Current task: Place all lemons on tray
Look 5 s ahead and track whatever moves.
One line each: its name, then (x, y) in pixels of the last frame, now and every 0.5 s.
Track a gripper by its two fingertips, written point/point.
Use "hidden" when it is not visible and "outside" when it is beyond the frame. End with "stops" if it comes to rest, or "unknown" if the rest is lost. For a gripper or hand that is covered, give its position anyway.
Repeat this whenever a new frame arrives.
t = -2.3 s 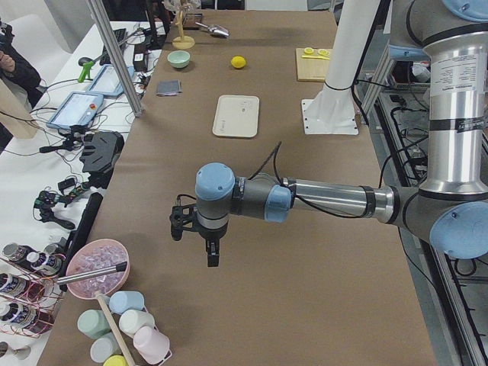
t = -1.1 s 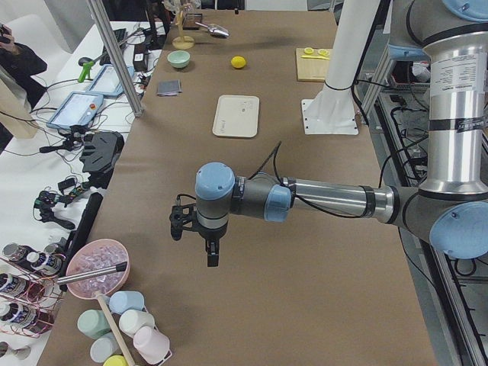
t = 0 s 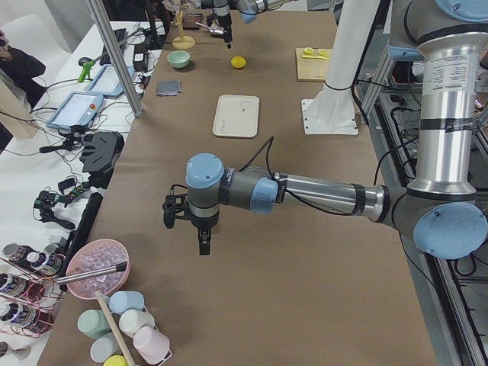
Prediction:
yellow lemon: (239, 62) (239, 62) (239, 62) (239, 62) (236, 61) (231, 64) (231, 76) (232, 87) (236, 94) (237, 96) (238, 97)
green lemon: hidden (206, 219) (206, 219) (206, 219) (206, 219) (206, 219) (206, 219) (206, 219) (206, 219) (204, 206) (201, 189)
left gripper: (204, 255)/(205, 250) (195, 215)/(197, 211) (196, 218)/(200, 209) (197, 226)/(205, 210) (199, 230)/(207, 211) (199, 230)/(207, 211) (199, 231)/(207, 212) (199, 231)/(207, 212) (201, 231)/(208, 213) (200, 217)/(207, 201) (197, 199)/(203, 184)
right gripper: (229, 48)/(230, 46) (232, 56)/(232, 54) (235, 60)/(235, 56) (238, 63)/(237, 57) (237, 65)/(236, 58) (232, 67)/(231, 61) (232, 79)/(231, 72) (233, 90)/(232, 83) (237, 97)/(236, 90) (234, 95)/(233, 88) (229, 89)/(228, 83)

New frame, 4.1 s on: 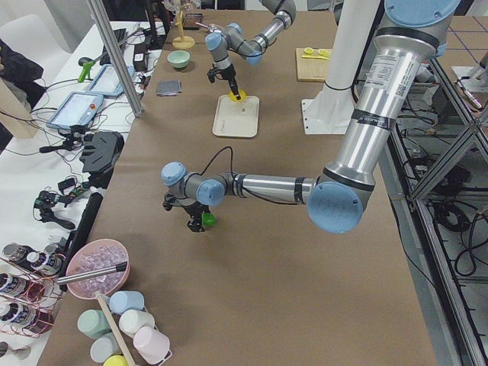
green lemon: (206, 219) (203, 201) (200, 184) (201, 166) (213, 147) (225, 129) (232, 119) stops
left gripper: (202, 231)/(209, 213) (199, 212)/(206, 196) (196, 193)/(202, 180) (197, 174)/(203, 162) (209, 154)/(214, 144) (222, 135)/(226, 125) (230, 124)/(233, 116) (227, 126)/(230, 118) (214, 131)/(217, 125) (202, 142)/(204, 136) (191, 181)/(196, 168)
right gripper: (239, 99)/(237, 91) (233, 93)/(232, 87) (227, 88)/(227, 82) (224, 79)/(224, 74) (232, 63)/(232, 58) (240, 47)/(240, 42) (241, 32)/(241, 28) (237, 24)/(237, 21) outside outside outside

